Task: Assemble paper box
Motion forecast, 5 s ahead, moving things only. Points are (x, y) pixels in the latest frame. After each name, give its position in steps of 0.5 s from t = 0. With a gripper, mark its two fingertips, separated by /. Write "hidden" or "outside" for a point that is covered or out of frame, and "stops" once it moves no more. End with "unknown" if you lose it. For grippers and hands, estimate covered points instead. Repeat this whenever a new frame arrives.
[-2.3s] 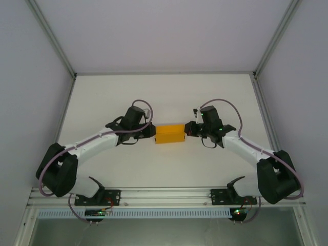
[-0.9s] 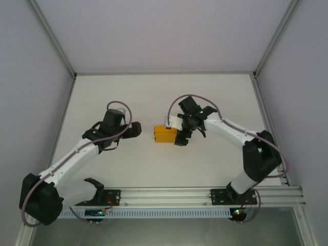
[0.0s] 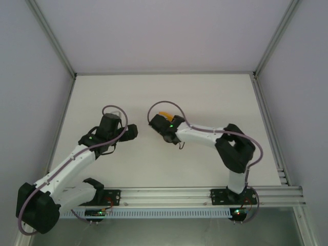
orange paper box: (168, 125) (169, 127) (170, 129) (170, 131) (170, 130) (170, 126) (170, 125) (169, 125) stops
robot's left gripper: (115, 130)/(133, 127) (115, 130)/(132, 127) (136, 130)/(151, 127) (155, 131)/(169, 128) (154, 130)/(166, 128) (159, 125)/(164, 123) (160, 122)/(161, 121) (159, 121)/(159, 121) (156, 125)/(161, 122) (150, 128)/(162, 124) (159, 135)/(168, 132)
robot's right gripper: (175, 129)/(179, 121) (161, 147)/(171, 131) (175, 122)/(187, 117) (172, 125)/(180, 122) (172, 126)/(177, 125) stops

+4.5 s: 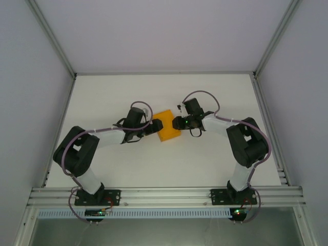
robot's left gripper: (150, 128)/(162, 124) (159, 135)/(168, 132) (163, 134)/(167, 132) (165, 131)/(166, 131) (162, 132)/(167, 130) (156, 128)/(166, 126) (155, 118)/(166, 114) (162, 118)/(168, 116) (165, 116)/(165, 116) (161, 121)/(166, 119) (157, 125)/(166, 122)
robot's right gripper: (173, 125)/(176, 125) (173, 125)/(176, 125) (174, 125)/(177, 124) (175, 124)/(178, 124) (174, 124)/(180, 124) (174, 121)/(181, 121) (175, 120)/(182, 120) stops

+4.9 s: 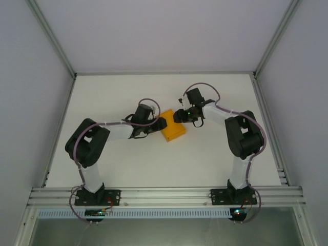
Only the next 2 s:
robot's left gripper: (158, 125)/(166, 122) (145, 118)/(161, 115) (91, 122)/(109, 117) (86, 120)/(104, 117) (88, 117)/(106, 114)
robot's right gripper: (174, 119)/(180, 118) (173, 111)/(188, 109) (217, 122)/(235, 125) (216, 121)/(232, 122) (214, 116)/(231, 116)

